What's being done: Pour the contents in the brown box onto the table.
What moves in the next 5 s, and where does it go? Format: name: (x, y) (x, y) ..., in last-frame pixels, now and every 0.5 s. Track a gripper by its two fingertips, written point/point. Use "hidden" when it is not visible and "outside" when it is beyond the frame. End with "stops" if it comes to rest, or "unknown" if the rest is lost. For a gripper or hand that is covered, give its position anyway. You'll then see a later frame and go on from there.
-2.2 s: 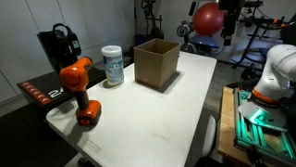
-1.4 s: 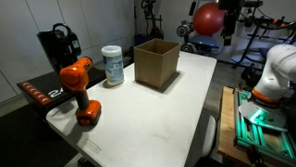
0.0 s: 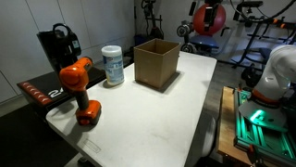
brown cardboard box: (157, 63) (157, 63) (157, 63) (157, 63) (157, 63) (158, 59) (159, 56) (163, 48) (166, 44) (168, 40) (171, 30)
bundle of black gloves: hidden hidden hidden hidden hidden hidden hidden hidden hidden (168, 46) (170, 39)
black glove with grey pattern: hidden hidden hidden hidden hidden hidden hidden hidden hidden (166, 42) (168, 36)
gripper: (210, 26)/(206, 32) (195, 30)/(188, 32) (181, 37)/(173, 38) (177, 42)/(169, 44) (175, 47)/(169, 49) (172, 49)/(170, 50) (175, 44)/(174, 44) (181, 28)/(181, 28) (181, 26)/(181, 27) (181, 20)/(181, 21) (179, 6)/(179, 7)

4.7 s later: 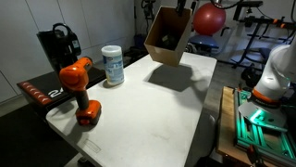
brown cardboard box: (169, 36) (172, 24) (179, 15) (178, 11) (177, 9) (177, 8) (178, 6) (181, 3) (183, 1) stops
bundle of black gloves: (168, 43) (171, 35) (177, 29) (178, 25) (177, 25) (177, 26) (177, 23) (179, 17) (179, 23) (175, 71) (173, 77)
black glove with grey pattern: (167, 40) (170, 33) (176, 28) (177, 26) (176, 28) (175, 29) (176, 27) (179, 21) (178, 24) (172, 69) (169, 97)
gripper: (180, 14)/(180, 15) outside/(180, 0) outside outside outside outside outside outside outside outside outside

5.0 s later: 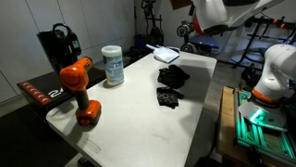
brown cardboard box: (184, 0) (189, 3) (190, 9) (187, 12) (183, 19) (178, 28) (172, 35) (171, 36) (167, 39) (159, 42) (156, 46)
gripper: outside outside outside outside outside (190, 4)/(190, 5) (187, 13)/(187, 13) (187, 13)/(187, 13) (182, 19)/(182, 20) (176, 26)/(175, 27) (172, 32)/(171, 32)

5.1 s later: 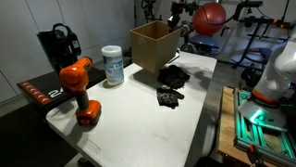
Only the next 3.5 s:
brown cardboard box: (155, 46) (150, 49) (149, 52) (149, 54) (148, 55) stops
gripper: (171, 33)/(171, 33) (165, 37)/(165, 37) (164, 41)/(164, 41) (164, 43)/(164, 43) (164, 42)/(163, 43) (165, 29)/(161, 29) (186, 13)/(178, 13) (195, 9)/(185, 12)

